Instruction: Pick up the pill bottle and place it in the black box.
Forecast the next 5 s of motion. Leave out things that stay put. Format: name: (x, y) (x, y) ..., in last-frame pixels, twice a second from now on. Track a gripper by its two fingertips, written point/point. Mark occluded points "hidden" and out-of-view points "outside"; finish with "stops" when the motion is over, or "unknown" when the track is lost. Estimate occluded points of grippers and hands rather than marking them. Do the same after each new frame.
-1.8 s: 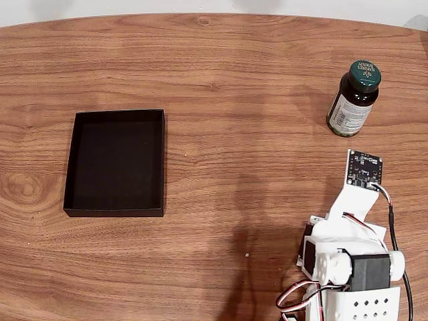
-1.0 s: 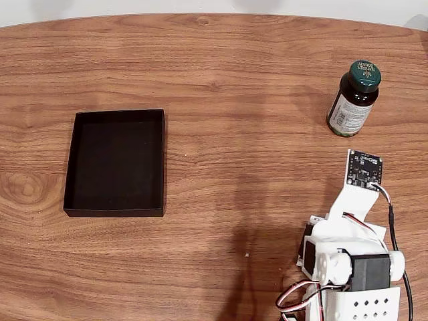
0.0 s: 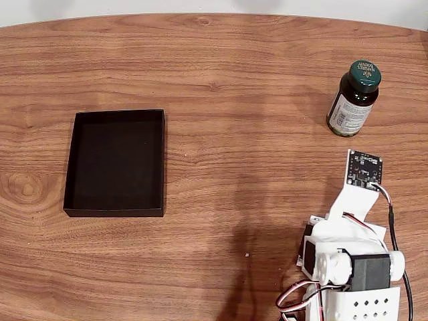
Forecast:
gripper: (338, 156)/(338, 156) (338, 156)/(338, 156) (335, 157)/(335, 158) (351, 140)/(348, 154) (380, 106)/(368, 133) (396, 91)/(380, 122) (415, 81)/(397, 111) (419, 71)/(401, 99) outside/(413, 99) (419, 57)/(402, 84) (404, 48)/(388, 74)

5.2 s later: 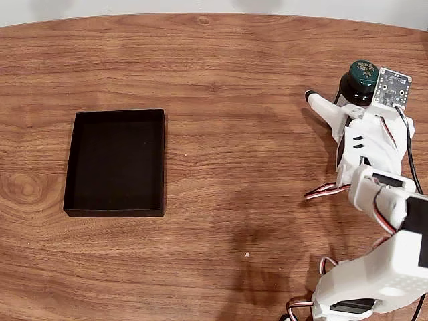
green pill bottle: (354, 100) (354, 99) (354, 98) (357, 96) (351, 96) (331, 99) (306, 90) (273, 77) (225, 86) (176, 95) (135, 105)
gripper: (401, 48)/(385, 73) (399, 47)/(384, 72) (408, 41)/(395, 64) (409, 38)/(401, 56) (397, 38)/(392, 53) (374, 39)/(370, 55) (343, 24)/(338, 39) (310, 8)/(301, 21) (217, 22)/(204, 36) (165, 33)/(154, 48) (149, 36)/(140, 50)

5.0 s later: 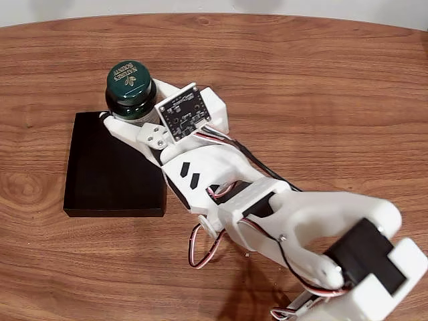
green pill bottle: (135, 105) (122, 126) (118, 134) (114, 132) (110, 130) (110, 130) (116, 128) stops
gripper: (149, 36)/(140, 50) (131, 61)/(126, 74) (125, 77)/(122, 89) (123, 81)/(121, 92) (124, 88)/(121, 100) (134, 92)/(132, 107) (155, 80)/(154, 99) (164, 85)/(163, 105) (197, 71)/(194, 92) (263, 73)/(257, 91) (285, 89)/(285, 95)

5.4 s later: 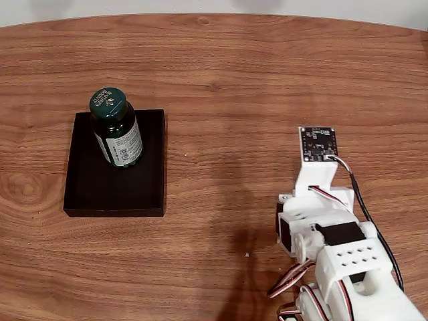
gripper: (299, 124)/(299, 124) (300, 159)/(300, 159) (308, 159)/(308, 159) (314, 158)/(314, 158) stops

